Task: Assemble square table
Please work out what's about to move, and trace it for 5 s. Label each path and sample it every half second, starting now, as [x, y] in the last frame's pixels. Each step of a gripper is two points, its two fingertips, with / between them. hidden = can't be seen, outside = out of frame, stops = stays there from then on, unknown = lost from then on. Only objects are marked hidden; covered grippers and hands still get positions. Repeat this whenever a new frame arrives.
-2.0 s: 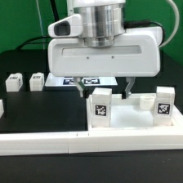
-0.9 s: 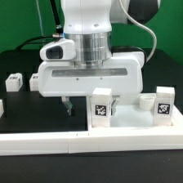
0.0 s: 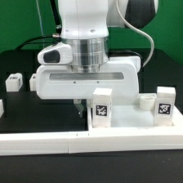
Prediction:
white square tabletop: [131, 115] [125, 114] [119, 112] [111, 110] [96, 106] [82, 103] [72, 102] [84, 102] [89, 104] [81, 105] [80, 108]
white table leg with tags: [102, 109] [99, 108] [96, 108] [94, 107] [97, 102] [98, 97] [96, 92] [110, 89] [120, 84] [118, 81] [117, 82]
white table leg with tags: [165, 107] [160, 105] [156, 104] [149, 100] [134, 89] [117, 81] [98, 77] [93, 76] [88, 76] [80, 76] [71, 79]
gripper: [87, 117]/[91, 117] [87, 117]/[90, 117] [87, 117]/[90, 117] [73, 117]/[76, 116] [69, 118]/[72, 117] [63, 118]/[64, 117] [64, 119]/[64, 117] [94, 120]/[94, 118] [93, 120]/[92, 118] [103, 119]/[100, 118] [117, 119]/[114, 118]

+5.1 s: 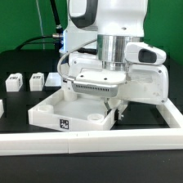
white square tabletop: [80, 109] [89, 112] [85, 115] [97, 115] [108, 115] [118, 116] stops
white table leg with tags: [116, 82] [117, 86] [112, 87] [121, 87] [131, 87] [139, 87] stops
white table leg with tags: [69, 80] [65, 85] [60, 87] [70, 88] [80, 88] [87, 88] stops
gripper: [116, 119]/[113, 118] [127, 118]/[124, 118] [125, 119]/[122, 119] [153, 120]/[150, 120] [158, 120]/[156, 119] [158, 119]/[152, 119] [157, 122]/[129, 120] [157, 122]/[126, 120] [150, 89]/[116, 84] [102, 79]/[70, 71] [103, 80]/[75, 71]

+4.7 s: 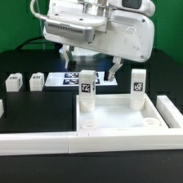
gripper: [105, 79]/[73, 71] [95, 81]/[71, 72] [63, 80]/[56, 69] [60, 80]/[66, 70] [33, 81]/[52, 72] [30, 79]/[55, 72] [19, 79]/[46, 75] [27, 80]/[53, 77] [31, 83]/[56, 79] [25, 84]/[49, 80] [25, 84]/[50, 80]

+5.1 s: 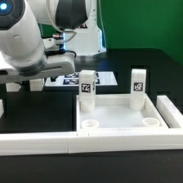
white table leg with tags: [37, 82] [37, 82] [41, 81] [41, 78] [38, 63] [35, 48] [47, 47] [51, 49] [79, 45] [105, 45] [136, 66]
gripper: [26, 84]/[50, 80] [27, 86]/[51, 82] [35, 85]/[45, 83] [35, 85]/[46, 83] [29, 65]/[40, 62] [29, 52]/[41, 49] [40, 48]/[54, 45] [43, 45]/[58, 42] [76, 34]/[92, 33] [98, 28]/[116, 26] [119, 44]/[137, 41]

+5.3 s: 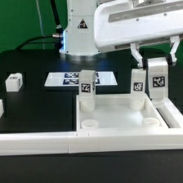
white square tabletop: [118, 116] [118, 116] [118, 116] [120, 115] [124, 115] [128, 115] [129, 115] stops
white table leg with tags: [138, 87] [138, 87] [138, 87] [140, 87] [144, 87] [147, 87] [148, 87] stops
white table leg with tags: [87, 88] [87, 88] [87, 88] [90, 88] [93, 88] [96, 88] [98, 88] stops
white table leg with tags: [158, 82] [154, 87] [153, 94] [157, 99] [161, 102] [164, 104] [168, 104] [168, 104] [168, 104] [165, 104] [160, 103]
gripper: [149, 68]/[166, 65] [145, 71]/[163, 69] [147, 82]/[164, 81] [146, 84]/[163, 83] [148, 90]/[165, 89] [158, 90]/[175, 89] [147, 92]/outside [147, 92]/outside [154, 92]/outside [139, 97]/[177, 95] [148, 98]/[165, 97]

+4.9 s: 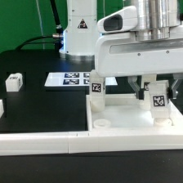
white table leg with tags: [160, 103] [162, 103] [164, 104] [166, 105] stops
gripper: [143, 98]/[170, 97] [150, 98]/[165, 99] [154, 98]/[162, 101] [154, 96]/[163, 103] [157, 92]/outside [151, 94]/outside [161, 95]/[177, 98] [160, 95]/[170, 100] [167, 96]/[171, 101] [159, 91]/outside [151, 94]/outside

